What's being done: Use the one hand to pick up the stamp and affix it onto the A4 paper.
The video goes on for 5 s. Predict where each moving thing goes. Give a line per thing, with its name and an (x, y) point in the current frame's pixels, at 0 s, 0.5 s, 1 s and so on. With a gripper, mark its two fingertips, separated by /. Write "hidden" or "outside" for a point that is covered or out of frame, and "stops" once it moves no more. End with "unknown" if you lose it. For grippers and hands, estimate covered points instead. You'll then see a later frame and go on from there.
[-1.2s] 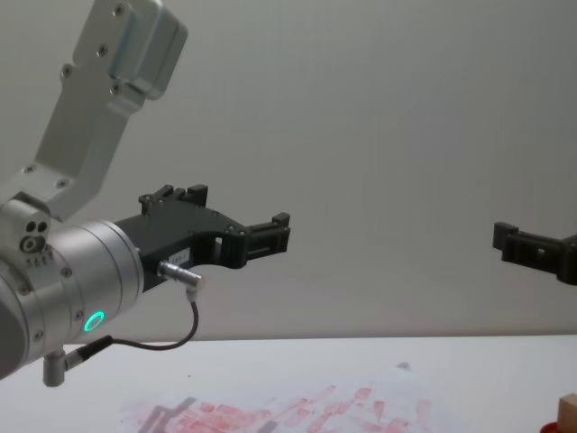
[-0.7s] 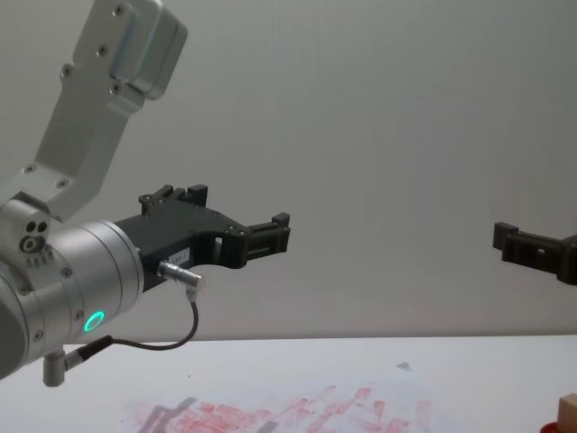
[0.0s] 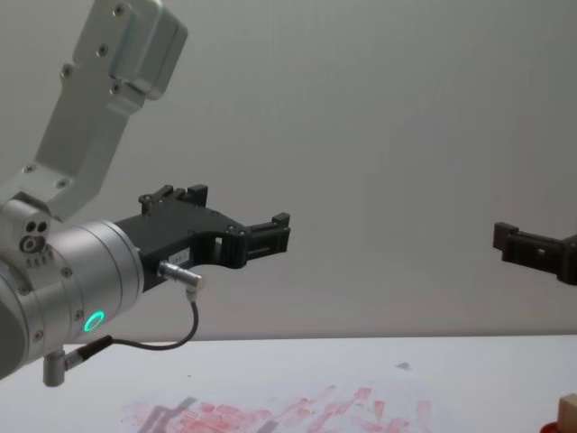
wooden block stamp: (571, 415) (571, 415) (571, 415) (571, 415) (571, 415) (571, 415) (570, 413) (569, 404) (555, 382) (483, 323) (420, 354)
robot's right gripper: (491, 240)/(570, 225) (518, 257)/outside (541, 322)/outside (547, 389)/outside (560, 427)/outside (550, 426)/outside (561, 420)/outside (573, 417)/outside (545, 375)/(562, 370) (465, 311)/(481, 306) (398, 340)/(413, 334)

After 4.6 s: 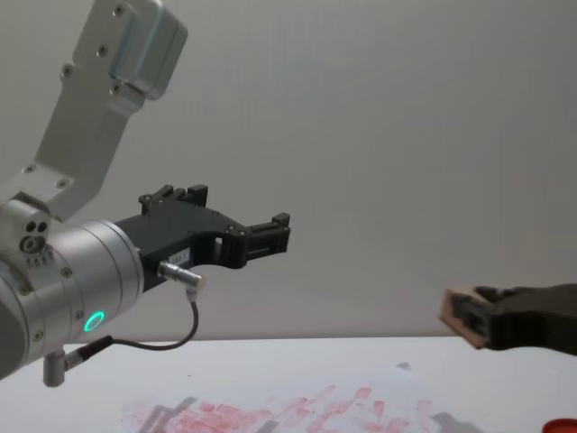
wooden block stamp: (465, 318) (408, 364) (404, 384) (399, 404) (400, 404) (439, 341) (525, 362) (566, 373) hidden (575, 400) hidden
robot's right gripper: (449, 308)/(465, 303) (393, 356)/(408, 350) (390, 421)/(405, 413) outside/(399, 426) (381, 402)/(396, 396) (419, 321)/(435, 316) (518, 362)/(535, 357) (573, 376)/outside outside outside (560, 406)/outside

